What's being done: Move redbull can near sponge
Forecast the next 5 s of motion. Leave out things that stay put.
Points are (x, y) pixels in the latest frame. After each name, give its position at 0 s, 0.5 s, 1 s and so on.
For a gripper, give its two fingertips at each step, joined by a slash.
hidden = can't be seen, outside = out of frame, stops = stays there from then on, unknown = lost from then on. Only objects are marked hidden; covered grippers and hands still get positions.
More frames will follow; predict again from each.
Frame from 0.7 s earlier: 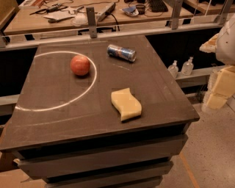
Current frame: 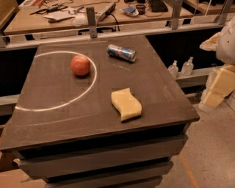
robot gripper: (203, 108)/(201, 46) (187, 90)/(200, 42) (170, 77)/(188, 36) (158, 70)/(176, 33) (158, 69)/(178, 35) (151, 68)/(171, 38) (142, 69)/(160, 41) (131, 69)/(147, 42) (124, 66)/(137, 43) (120, 62)/(129, 46) (121, 59)/(126, 49)

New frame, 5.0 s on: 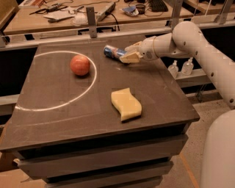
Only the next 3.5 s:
blue and silver Red Bull can: (117, 54) (122, 56) (129, 64) (135, 74) (136, 78) (135, 80) (134, 82) (135, 83)
robot gripper: (121, 59)/(126, 49) (129, 60)/(131, 49) (137, 66)/(137, 55) (146, 76)/(143, 64) (147, 80)/(143, 68) (146, 84)/(142, 70) (147, 90)/(141, 70) (154, 95)/(146, 60)

